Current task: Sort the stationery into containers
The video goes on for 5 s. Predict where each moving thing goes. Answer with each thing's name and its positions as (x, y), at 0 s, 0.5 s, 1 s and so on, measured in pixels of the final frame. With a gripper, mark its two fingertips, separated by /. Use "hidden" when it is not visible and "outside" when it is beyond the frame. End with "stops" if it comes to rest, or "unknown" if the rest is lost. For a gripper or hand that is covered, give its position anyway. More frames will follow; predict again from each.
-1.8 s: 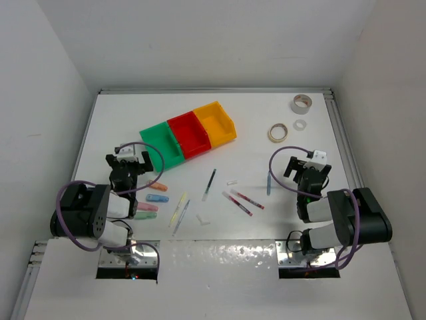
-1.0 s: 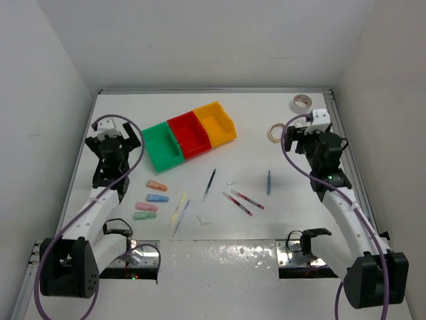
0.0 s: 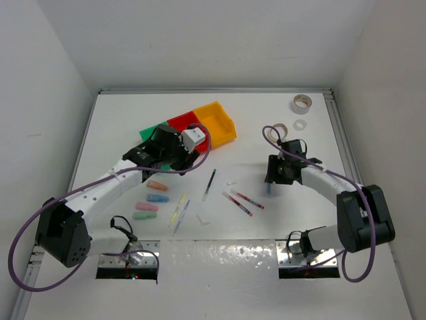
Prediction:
blue highlighter pen: (269, 183) (270, 181) (242, 155) (217, 139) (210, 139) (207, 140) (206, 141) (191, 145) hidden hidden hidden
robot's left gripper: (183, 154)/(193, 165) (180, 146)/(193, 157) (197, 146)/(202, 151) (204, 133)/(209, 139) (209, 136)/(212, 144) (209, 137)/(211, 140) (209, 136)/(210, 138) (196, 139)/(198, 141) (176, 143)/(178, 144) (173, 144)/(175, 145) (172, 144)/(174, 145)
robot's right gripper: (266, 181)/(275, 182) (270, 184)/(271, 184) (243, 145)/(244, 145) (213, 143)/(214, 142) (209, 144)/(210, 143) (207, 144)/(208, 143) (206, 145)/(206, 144) (219, 155)/(231, 141) (233, 178)/(236, 167) (229, 185)/(229, 177) (229, 186)/(230, 180)

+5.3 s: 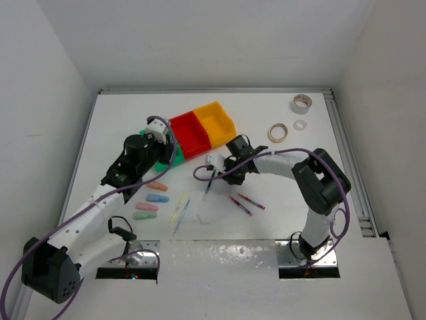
clear pen cap: hidden hidden hidden hidden hidden (212, 118) (209, 120) (207, 122) (204, 124) (204, 126) (204, 128)
robot's left gripper: (172, 143)/(175, 144) (172, 143)/(175, 144) (173, 143)/(175, 144) (175, 144)/(177, 145) (193, 148)/(195, 150) (208, 144)/(210, 146) (209, 139)/(210, 141) stops
robot's right gripper: (229, 183)/(230, 179) (230, 183)/(231, 177) (232, 184)/(233, 178) (234, 179)/(234, 178) (234, 128)/(235, 128) (218, 114)/(219, 113) (209, 119)/(210, 119) (205, 123)/(206, 122) (204, 121)/(205, 121) (204, 119)/(205, 119) (203, 128)/(204, 127)

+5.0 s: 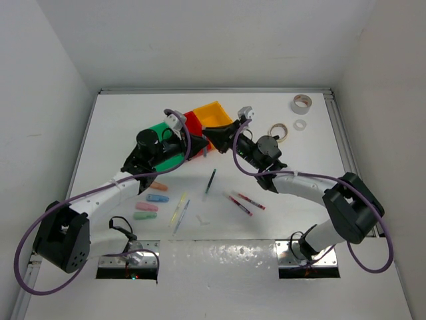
blue highlighter pen: (205, 144) (206, 152) (206, 156) (205, 160) (204, 153) (202, 126) (204, 131) (204, 134) stops
clear pen cap: (204, 129) (206, 138) (207, 142) (207, 146) (205, 139) (200, 115) (202, 121) (203, 124) (203, 125) stops
robot's left gripper: (206, 139)/(208, 140) (208, 147)/(210, 149) (208, 151)/(209, 153) (207, 154)/(209, 156) (206, 152)/(208, 154) (205, 122)/(206, 124) (207, 129)/(209, 131) (209, 133)/(210, 136) stops
robot's right gripper: (204, 129)/(204, 129) (207, 140)/(208, 140) (206, 144)/(207, 144) (206, 148)/(207, 148) (206, 153)/(206, 152) (214, 182)/(215, 181) (200, 152)/(209, 139) (200, 148)/(204, 141) (200, 142)/(200, 142) stops

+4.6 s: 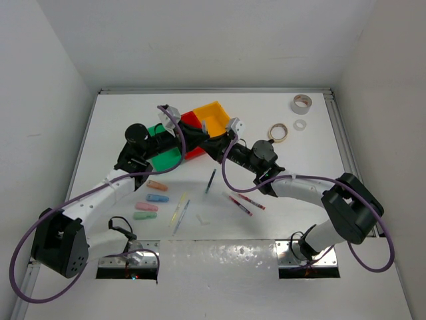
blue highlighter pen: (204, 135) (203, 138) (202, 140) (202, 143) (202, 143) (202, 144) (203, 151) (203, 153) (203, 154) (204, 149) (205, 145)
clear pen cap: (204, 125) (203, 128) (203, 131) (203, 133) (203, 134) (203, 135) hidden hidden hidden hidden (207, 135)
robot's left gripper: (209, 133)/(210, 136) (209, 135)/(211, 137) (206, 136)/(208, 139) (206, 142)/(207, 144) (206, 141)/(207, 144) (205, 143)/(207, 145) (207, 150)/(209, 152) (207, 151)/(208, 153) (206, 154)/(208, 156) (207, 148)/(208, 150) (206, 144)/(208, 147)
robot's right gripper: (198, 142)/(199, 140) (197, 141)/(199, 139) (212, 146)/(221, 133) (197, 126)/(207, 109) (195, 127)/(200, 120) (197, 131)/(198, 130) (201, 140)/(202, 139) (201, 142)/(202, 141) (201, 145)/(202, 143) (200, 141)/(205, 136) (201, 139)/(201, 139)

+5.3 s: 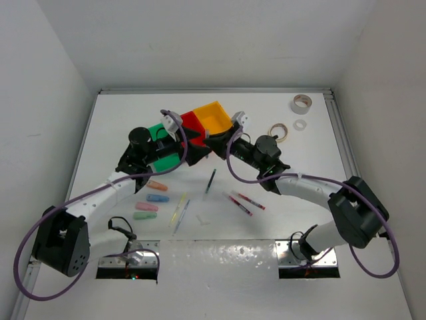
blue highlighter pen: (207, 143) (211, 106) (218, 125) (218, 127) stops
clear pen cap: (207, 133) hidden hidden hidden hidden hidden (217, 123) stops
robot's left gripper: (201, 134)/(211, 149) (178, 128)/(199, 139) (165, 129)/(188, 137) (163, 128)/(186, 135) (162, 127)/(185, 135) (162, 126)/(185, 134) (168, 131)/(185, 138) (174, 145)/(188, 153) (188, 173)/(194, 178) (180, 193)/(190, 195) (171, 208)/(179, 209)
robot's right gripper: (204, 138)/(204, 137) (207, 99)/(208, 98) (215, 122)/(216, 122) (215, 124)/(216, 123) (214, 125)/(218, 123) (212, 116)/(217, 114) (214, 121)/(226, 113) (214, 170)/(225, 163) (225, 174)/(237, 168) (227, 196)/(238, 190) (228, 204)/(237, 197)

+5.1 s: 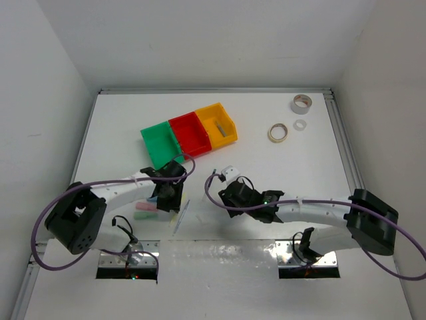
yellow highlighter pen: (178, 210) (178, 210) (169, 188) (156, 161) (146, 160) (147, 160) (147, 162) (151, 161) (173, 155) (192, 149) (187, 139)
clear pen cap: (205, 223) (205, 223) (205, 223) (205, 223) hidden hidden hidden hidden hidden (220, 124) hidden
robot's left gripper: (169, 210)/(177, 211) (175, 205)/(179, 206) (174, 195)/(176, 196) (154, 154)/(156, 154) (144, 156)/(146, 155) (144, 156)/(146, 156) (144, 158)/(147, 157) (149, 158)/(151, 157) (182, 150)/(184, 150) (200, 146)/(202, 148) (192, 140)/(193, 142)
robot's right gripper: (227, 206)/(237, 199) (225, 207)/(234, 200) (220, 206)/(223, 204) (206, 219)/(209, 211) (202, 225)/(203, 217) (204, 223)/(204, 217) (206, 222)/(206, 220) (217, 217)/(217, 216) (224, 142)/(224, 142) (219, 121)/(220, 121) (234, 155)/(234, 155)

